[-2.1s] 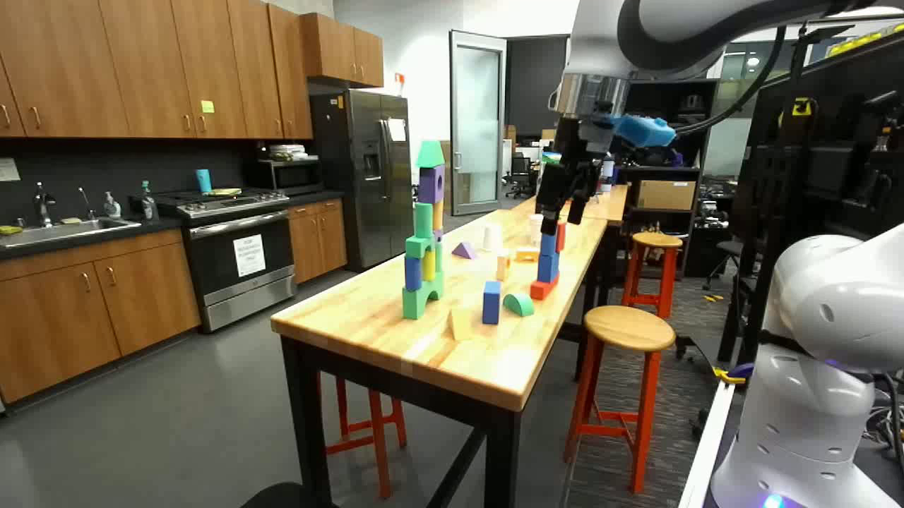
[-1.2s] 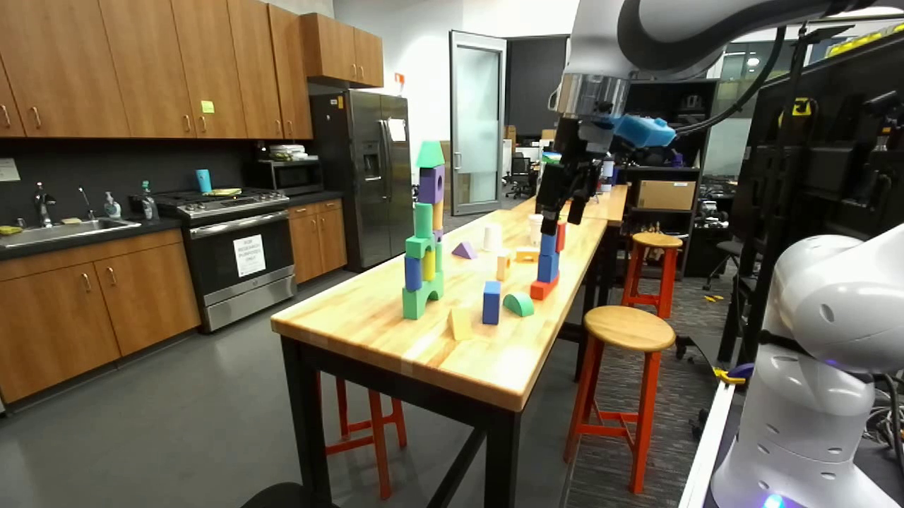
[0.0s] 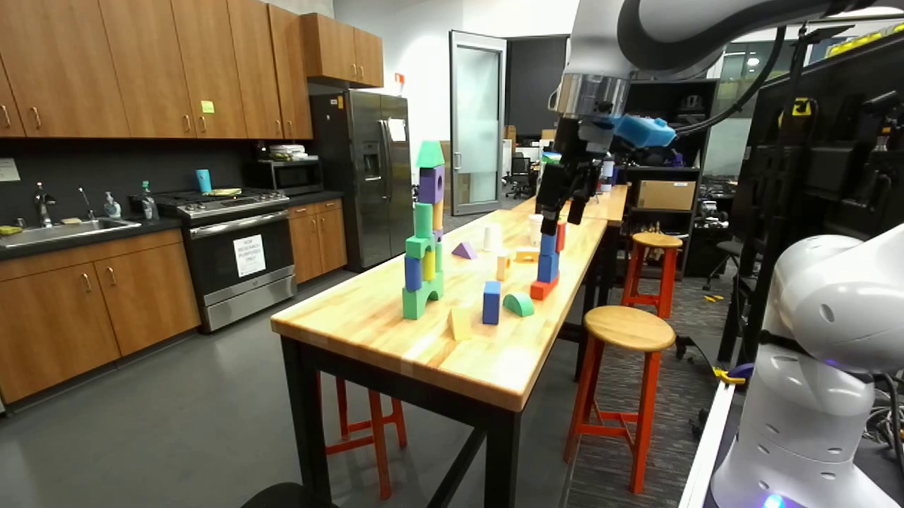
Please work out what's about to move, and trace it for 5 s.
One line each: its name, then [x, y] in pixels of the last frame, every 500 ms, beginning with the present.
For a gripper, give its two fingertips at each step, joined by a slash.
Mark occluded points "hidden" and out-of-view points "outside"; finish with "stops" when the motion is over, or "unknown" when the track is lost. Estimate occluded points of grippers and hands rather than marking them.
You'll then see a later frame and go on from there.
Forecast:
gripper: [570, 227]/[546, 237] [570, 227]/[546, 237] [569, 226]/[549, 239] [574, 226]/[562, 244] [563, 228]/[540, 240] [550, 228]/[520, 239] [548, 234]/[513, 241] [532, 247]/[487, 244] [520, 249]/[474, 235] [524, 262]/[481, 249] [540, 267]/[495, 262]

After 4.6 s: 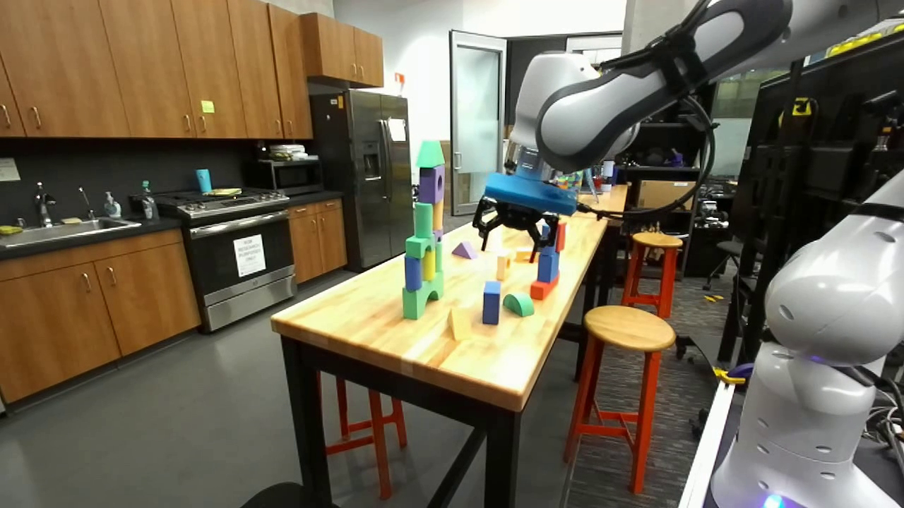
gripper: [527, 263]/[484, 252] [540, 267]/[496, 262] [539, 270]/[495, 266] [523, 256]/[481, 251] [523, 257]/[482, 257] [520, 258]/[479, 257] [516, 266]/[476, 263] [515, 276]/[476, 273] [518, 282]/[478, 279] [516, 290]/[477, 286] [504, 286]/[464, 281]

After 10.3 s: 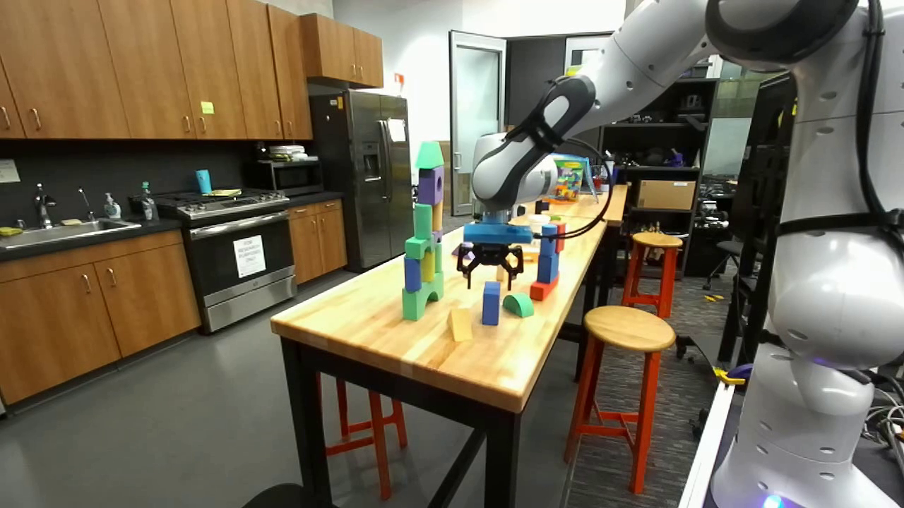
blue foam block: [492, 302] [490, 302] [489, 302] [490, 287] [491, 261] [493, 236] [511, 212] [511, 204] [514, 205] [531, 198] [538, 196]
gripper: [507, 290]/[470, 289] [503, 295]/[473, 293] [496, 297]/[480, 296] [498, 293]/[483, 292] [495, 262]/[480, 259] [501, 235]/[485, 230] [521, 210]/[506, 205] [522, 203]/[507, 198] [525, 206]/[510, 200] [542, 198]/[529, 193] [552, 193]/[538, 191]

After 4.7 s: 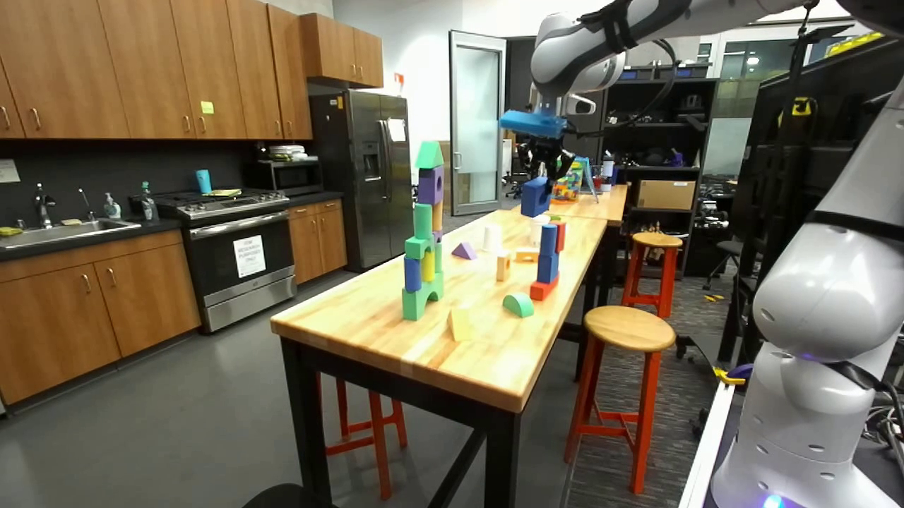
gripper: [546, 195]/[533, 192] [552, 193]/[538, 190] [551, 198]/[537, 196] [554, 204]/[540, 202] [560, 189]/[546, 186] [560, 182]/[546, 179] [558, 188]/[545, 185] [558, 192]/[545, 189] stops

